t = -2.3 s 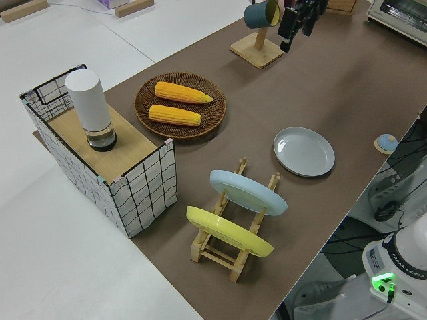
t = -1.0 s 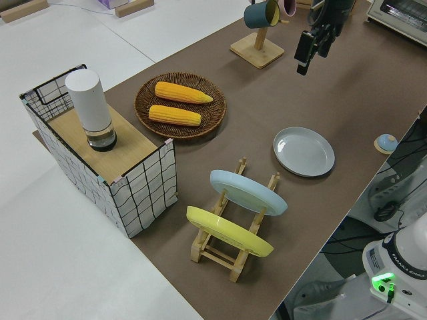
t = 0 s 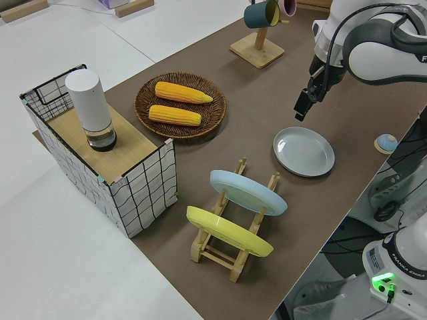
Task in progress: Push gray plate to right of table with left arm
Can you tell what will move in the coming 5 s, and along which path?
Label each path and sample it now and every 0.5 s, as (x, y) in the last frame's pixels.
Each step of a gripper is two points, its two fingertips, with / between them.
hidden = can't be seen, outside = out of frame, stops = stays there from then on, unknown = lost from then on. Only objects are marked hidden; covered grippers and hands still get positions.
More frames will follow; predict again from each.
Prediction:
gray plate: (304, 152) (304, 152) (304, 152) (304, 152) (304, 152) (304, 152) (303, 152) (301, 149) (306, 138) (313, 126) (333, 114)
black robot gripper: (299, 119)/(320, 100) (294, 130)/(314, 111) (288, 142)/(308, 122) (281, 155)/(300, 136) (272, 168)/(292, 149) (273, 168)/(286, 155) (276, 163)/(281, 158) (278, 159)/(280, 156) (286, 151)/(288, 148) (297, 141)/(299, 139) (319, 129)/(321, 126)

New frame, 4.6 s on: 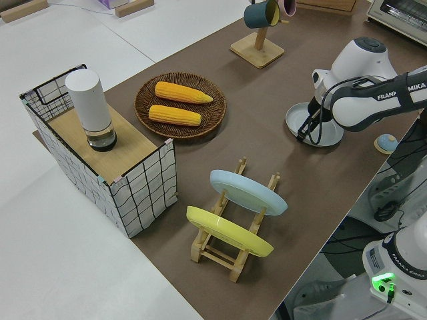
gray plate: (315, 124) (337, 111) (360, 98) (377, 86) (381, 77) stops
black robot gripper: (299, 139)/(301, 137) (324, 126)/(326, 123) (349, 112)/(351, 110) (367, 100)/(369, 98) (372, 91)/(374, 89) (370, 93)/(375, 87) (368, 94)/(376, 86) (366, 93)/(376, 83) (361, 88)/(371, 78) (353, 81)/(363, 70) (345, 73)/(355, 62)

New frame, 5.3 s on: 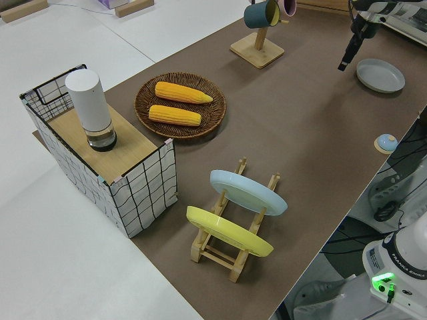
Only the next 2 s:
black robot gripper: (341, 69)/(351, 58) (327, 65)/(339, 54) (312, 63)/(327, 50) (296, 68)/(314, 53) (282, 73)/(303, 56)

